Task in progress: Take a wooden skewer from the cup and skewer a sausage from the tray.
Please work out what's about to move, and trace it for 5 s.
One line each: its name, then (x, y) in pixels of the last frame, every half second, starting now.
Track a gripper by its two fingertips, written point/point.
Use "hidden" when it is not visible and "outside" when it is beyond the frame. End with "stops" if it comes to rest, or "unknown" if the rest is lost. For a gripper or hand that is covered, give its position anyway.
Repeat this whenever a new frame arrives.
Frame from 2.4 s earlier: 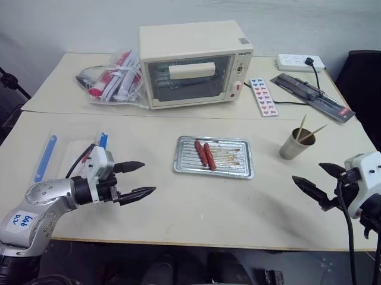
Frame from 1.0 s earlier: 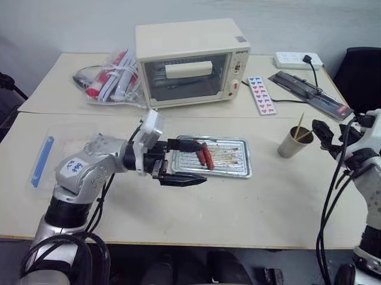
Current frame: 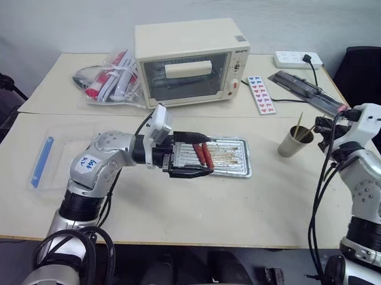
wooden skewer: (302, 136) (273, 129) (227, 127) (226, 130) (228, 128) (223, 121) (176, 130) (155, 135) (157, 134) (160, 131) (162, 131)
left gripper: (211, 140)/(214, 170) (211, 130)/(219, 158) (216, 121)/(228, 145) (221, 128)/(228, 142) (224, 127)/(226, 132) (215, 123)/(216, 125) (169, 130)/(170, 132) (149, 134)/(150, 137) (151, 134)/(152, 137) (152, 130)/(154, 133) (155, 131)/(156, 134)
right gripper: (314, 129)/(316, 119) (293, 115)/(293, 109) (248, 115)/(248, 110) (248, 118)/(248, 114) (249, 117)/(249, 114) (254, 114)/(260, 112) (232, 135)/(246, 132) (207, 162)/(216, 154) (203, 166)/(211, 156) (202, 167)/(210, 157) (207, 164)/(210, 160)

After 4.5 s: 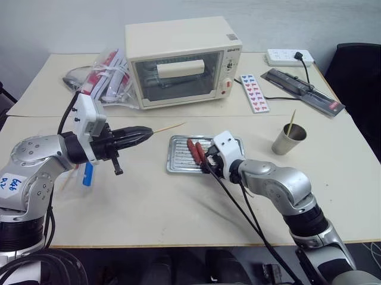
wooden skewer: (160, 131) (162, 131) (163, 135) (174, 161) (182, 163) (186, 162) (184, 163) (185, 161) (187, 159) stops
red sausage: (202, 156) (203, 154) (214, 156) (235, 165) (234, 169) (232, 170) (235, 170) (234, 166) (233, 166) (236, 166) (233, 168)
left gripper: (152, 130)/(154, 133) (155, 131)/(156, 134) (157, 135)/(158, 138) (164, 158)/(164, 161) (172, 158)/(172, 162) (176, 158)/(176, 162) (174, 158)/(174, 162) (175, 156)/(175, 160) (176, 155)/(176, 159) stops
right gripper: (202, 167)/(210, 157) (207, 164)/(210, 160) (220, 163)/(224, 157) (245, 172)/(249, 162) (243, 176)/(248, 166) stops

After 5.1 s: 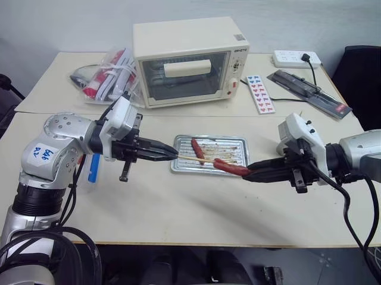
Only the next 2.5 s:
wooden skewer: (189, 158) (194, 160) (204, 162) (144, 159) (79, 154) (52, 153)
red sausage: (232, 168) (227, 166) (225, 167) (163, 156) (90, 144) (61, 139)
left gripper: (179, 153)/(178, 157) (185, 155)/(183, 159) (195, 157)/(193, 161) (138, 157)/(138, 160) (74, 157)/(76, 159) (46, 156)/(53, 157)
right gripper: (242, 177)/(246, 167) (237, 175)/(242, 164) (233, 178)/(235, 162) (227, 167)/(227, 144) (217, 153)/(218, 123) (213, 148)/(214, 116)

